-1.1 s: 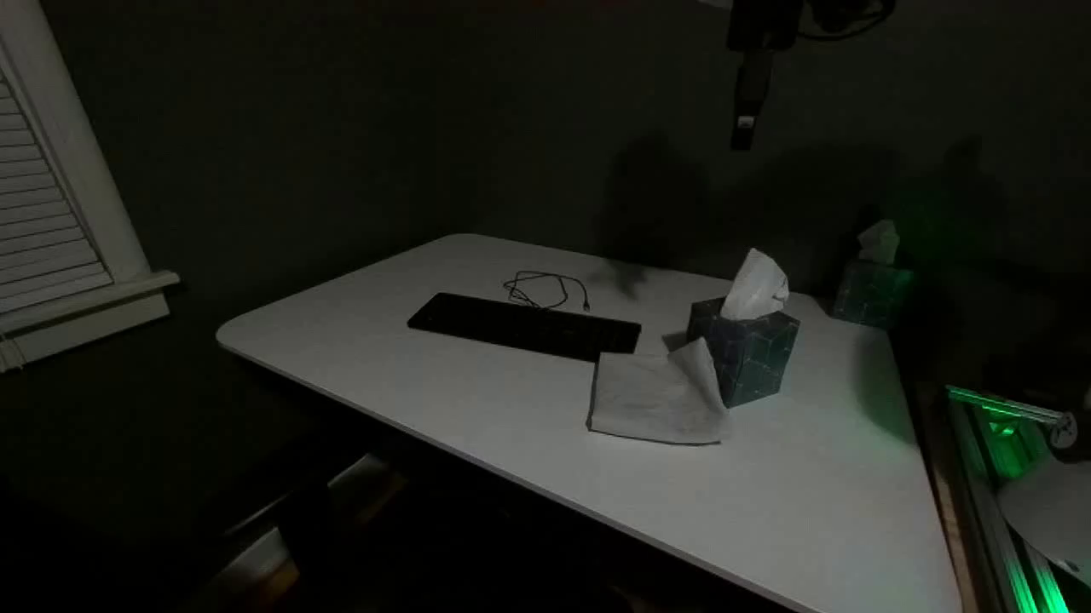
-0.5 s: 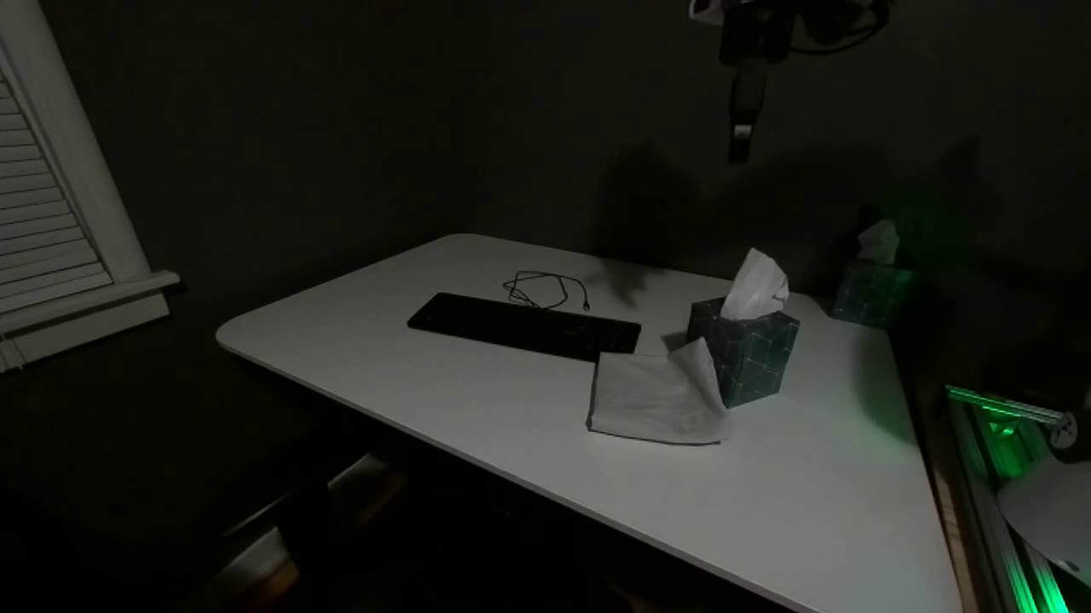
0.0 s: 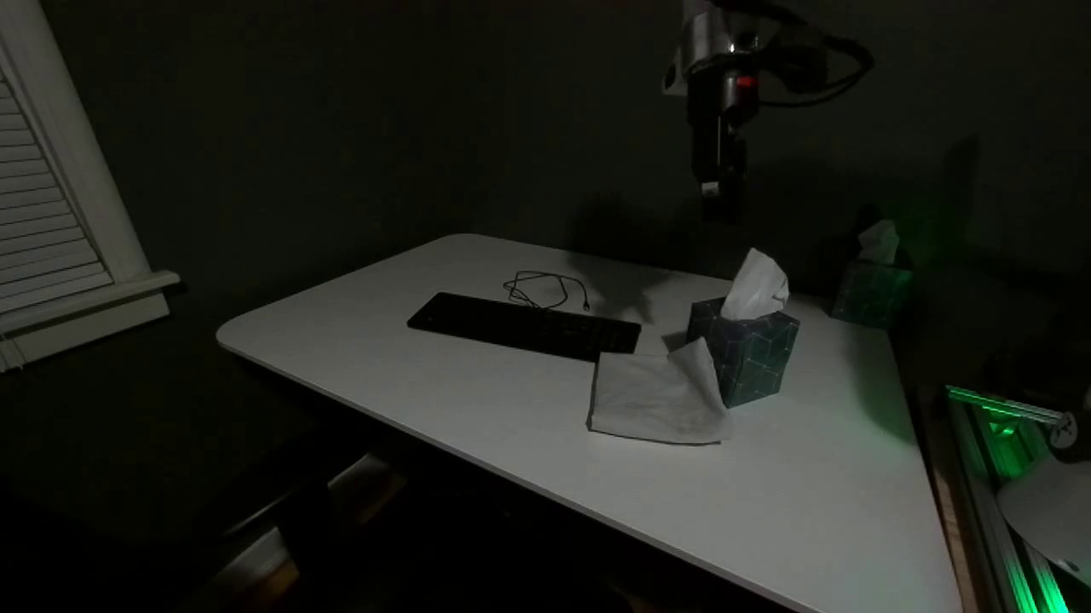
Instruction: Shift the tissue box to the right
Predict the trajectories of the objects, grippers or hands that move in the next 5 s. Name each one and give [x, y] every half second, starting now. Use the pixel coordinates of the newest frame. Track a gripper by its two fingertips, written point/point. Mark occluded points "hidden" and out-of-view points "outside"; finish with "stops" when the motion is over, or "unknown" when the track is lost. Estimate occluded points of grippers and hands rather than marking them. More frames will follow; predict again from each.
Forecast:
gripper: [733, 225]/[716, 224] [760, 284]/[718, 295] [754, 296]/[706, 306] [749, 283]/[698, 295] [736, 290]/[685, 302] [717, 309]/[678, 319] [711, 316]/[680, 323] [718, 317]/[684, 325] [731, 318]/[699, 326] [742, 314]/[711, 324] [740, 315]/[714, 324]

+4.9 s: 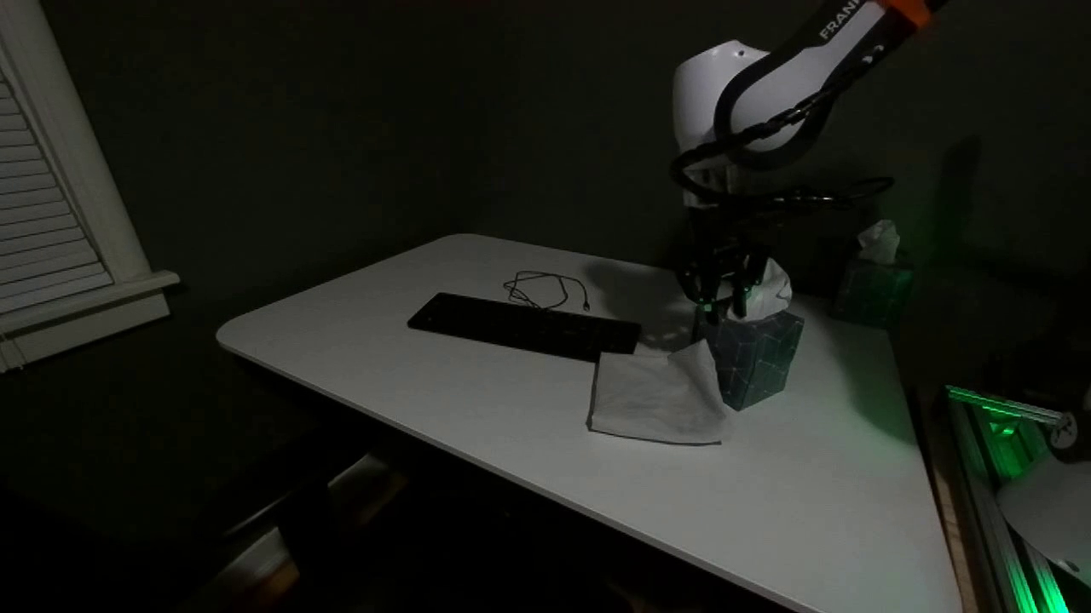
green patterned tissue box: [750, 342] [750, 342] [752, 335] [766, 279] [764, 252] [742, 242] [703, 237] [661, 238] [658, 254] stops
gripper: [739, 315]/[714, 323] [737, 322]/[713, 331] [726, 319]/[720, 322] [744, 263]/[739, 265] [743, 233]/[739, 235] [735, 232]/[732, 234] [692, 213]/[690, 215] [663, 223]/[662, 225] [664, 239]/[663, 240] [665, 239]/[664, 241] [666, 219]/[660, 233]

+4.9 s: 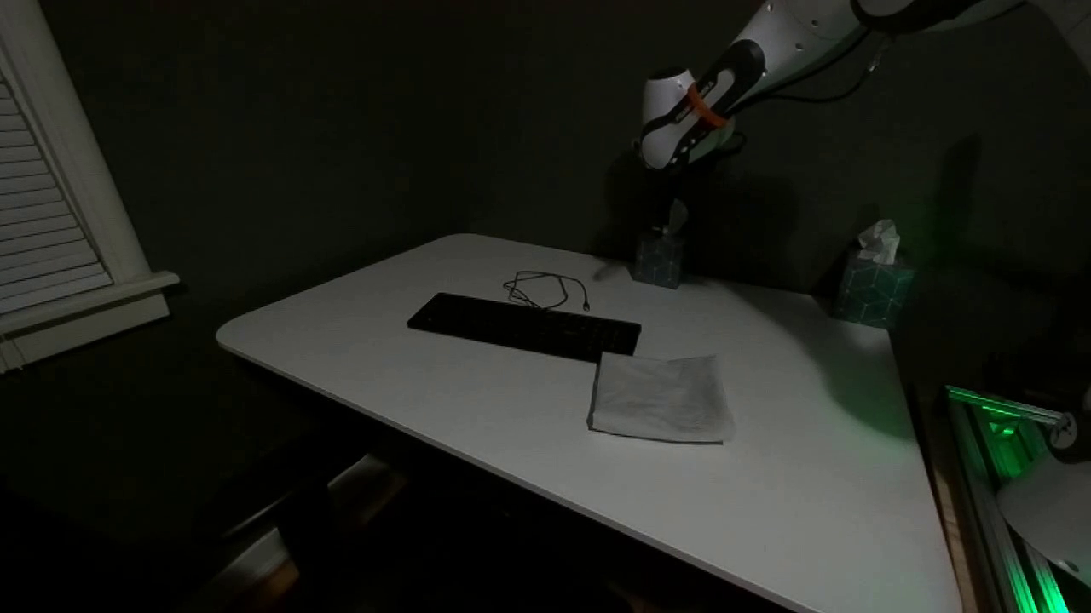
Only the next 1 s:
gripper: [666, 223]/[660, 235] [683, 194]/[673, 213] [705, 175]/[681, 185]

